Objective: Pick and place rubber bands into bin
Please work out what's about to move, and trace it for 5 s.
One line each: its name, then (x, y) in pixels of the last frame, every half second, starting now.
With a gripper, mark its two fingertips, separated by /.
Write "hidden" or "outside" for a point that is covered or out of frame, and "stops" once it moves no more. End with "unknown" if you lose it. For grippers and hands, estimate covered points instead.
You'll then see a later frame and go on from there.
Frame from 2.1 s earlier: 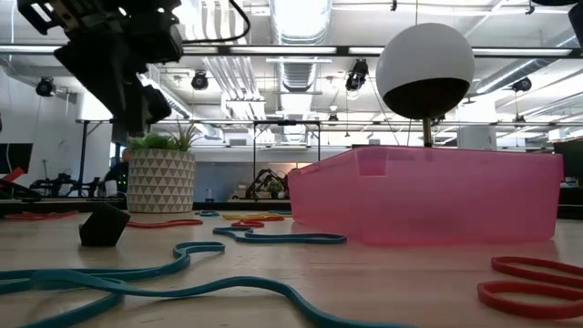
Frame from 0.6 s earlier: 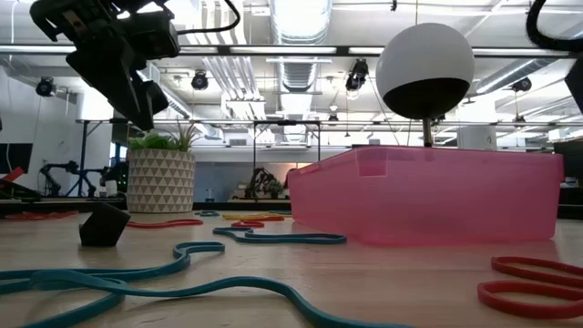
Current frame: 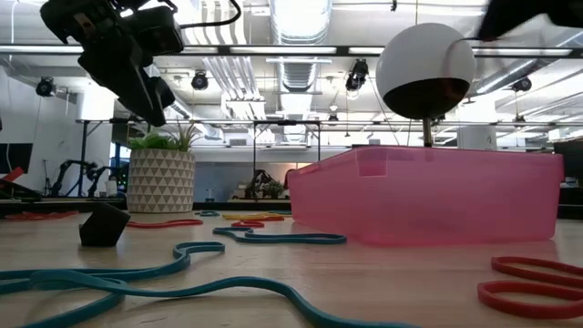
black block: (104, 225) (104, 225) (104, 225) (104, 225) (104, 225) (104, 225) (104, 225) (107, 224) (226, 116) hidden hidden
robot's left gripper: (163, 121)/(151, 109) (165, 120)/(153, 109) (156, 123)/(141, 111) (58, 141)/(5, 127) (121, 143)/(80, 132) (122, 171)/(94, 168) (111, 195)/(79, 199) (113, 233)/(91, 240) (220, 126)/(220, 126) (358, 103)/(360, 99) (341, 83)/(349, 56)
robot's right gripper: (476, 45)/(476, 45) (392, 80)/(392, 80) (421, 71)/(425, 89) (508, 46)/(494, 59) (566, 79)/(543, 79) (563, 96)/(549, 93) (555, 95)/(544, 93) (556, 100)/(546, 97) (554, 104)/(544, 99) (553, 110)/(544, 104) outside

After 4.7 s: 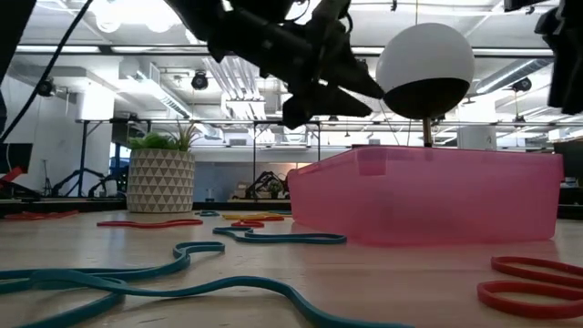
robot's left gripper: (371, 106)/(380, 90) (297, 107)/(303, 83) (255, 88)/(254, 45) (209, 108)/(209, 64) (213, 108)/(214, 65) (224, 110)/(223, 73) (240, 108)/(239, 76) (232, 116)/(229, 86) (221, 141)/(189, 138) (245, 221)/(209, 227) (249, 246)/(221, 249)
robot's right gripper: (566, 113)/(554, 107) outside outside outside outside outside (441, 23)/(441, 23) (439, 114)/(443, 117) (508, 50)/(474, 66) (541, 39)/(503, 63) (540, 51)/(507, 72)

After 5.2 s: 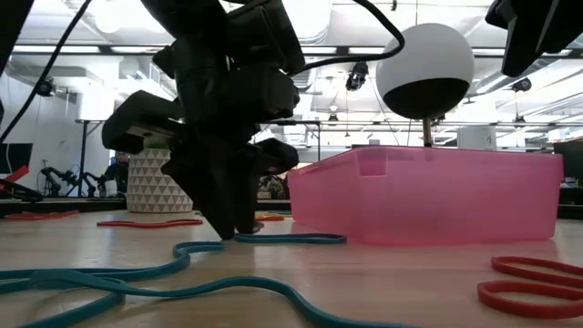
teal rubber band: (283, 237) (255, 163) (282, 66) (346, 87) hidden hidden hidden hidden hidden hidden hidden
red rubber band: (541, 288) (541, 288) (541, 288) (541, 288) (541, 288) (541, 288) (540, 287) (539, 286) (529, 292) (470, 210) (410, 128)
robot's left gripper: (235, 254)/(221, 256) (155, 207)/(155, 207) outside (386, 104)/(391, 97) (285, 70)/(277, 46) (196, 12)/outside outside outside outside outside outside
robot's right gripper: (541, 57)/(509, 77) (546, 78)/(513, 92) (532, 93)/(506, 101) (581, 78)/(552, 96) outside/(580, 78) outside outside outside (571, 300)/(569, 299) (417, 19)/(417, 19) (377, 53)/(377, 53)

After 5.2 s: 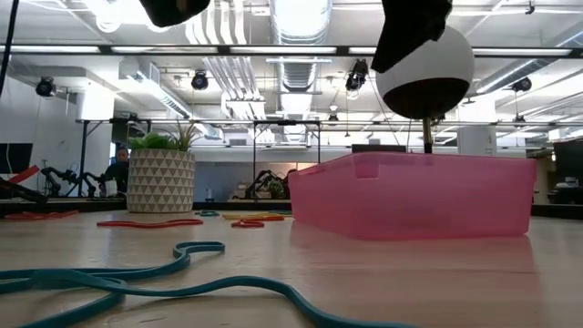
red rubber band: (150, 223) (150, 223) (150, 223) (150, 223) (140, 222) (130, 225) (130, 226) (143, 225) (200, 204) (294, 115) (385, 86)
robot's left gripper: outside (197, 80)/(199, 58) (149, 191)/(154, 190) (151, 218)/(153, 219) (122, 233)/(110, 238) (121, 222)/(111, 217) (127, 233)/(117, 229) (162, 226)/(157, 228) (168, 229)/(168, 229) (303, 32)/(303, 32) (382, 27)/(382, 27)
robot's right gripper: (375, 72)/(377, 73) (435, 61)/(427, 67) (499, 72)/(492, 82) (482, 86)/(478, 92) (478, 88)/(473, 94) (469, 94)/(464, 98) (465, 97)/(459, 99) (469, 103)/(462, 105) (473, 111)/(467, 111) (480, 113)/(473, 113) (539, 88)/(527, 94)

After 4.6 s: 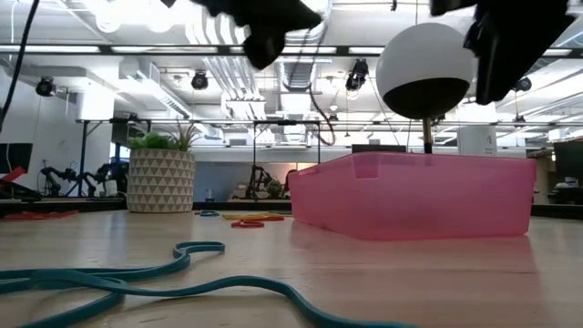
red rubber band: (314, 84) (403, 87) hidden hidden hidden hidden hidden hidden hidden hidden hidden
robot's left gripper: (319, 18)/(319, 18) (394, 54)/(394, 52) (312, 100)/(311, 79) (157, 124)/(148, 108) (59, 170)/(70, 174) (71, 189)/(84, 191) (75, 204)/(86, 207) (62, 215)/(72, 218) (69, 218)/(69, 218) (116, 190)/(116, 190) (83, 195)/(89, 197)
robot's right gripper: (489, 104)/(480, 107) (551, 86)/(539, 93) (579, 98)/(559, 102) (565, 108)/(541, 111) (558, 108)/(537, 111) (547, 109)/(529, 112) (533, 110)/(519, 114) (530, 110)/(517, 114) stops

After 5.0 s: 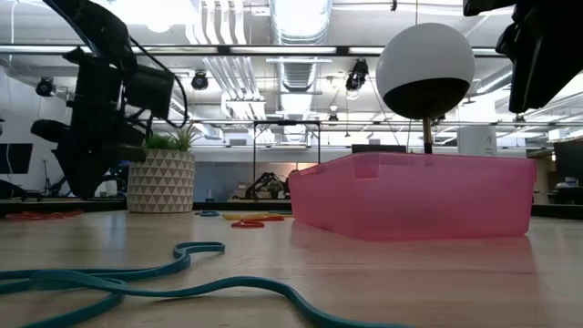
red rubber band: (44, 215) (44, 215) (42, 216) (101, 178) (232, 124) (335, 128) hidden hidden hidden hidden hidden
robot's left gripper: (83, 195)/(89, 197) (74, 209)/(81, 214) (69, 211)/(69, 211) (105, 192)/(105, 192) (258, 28)/(258, 28) (377, 47)/(377, 47) (363, 89)/(373, 76) (207, 112)/(198, 105) outside outside outside
robot's right gripper: (528, 110)/(515, 114) (528, 110)/(516, 114) (528, 110)/(515, 114) (529, 114)/(516, 117) (530, 119)/(517, 121) (578, 94)/(558, 105) outside outside outside/(574, 102) (561, 98)/(542, 108) (562, 98)/(545, 109)

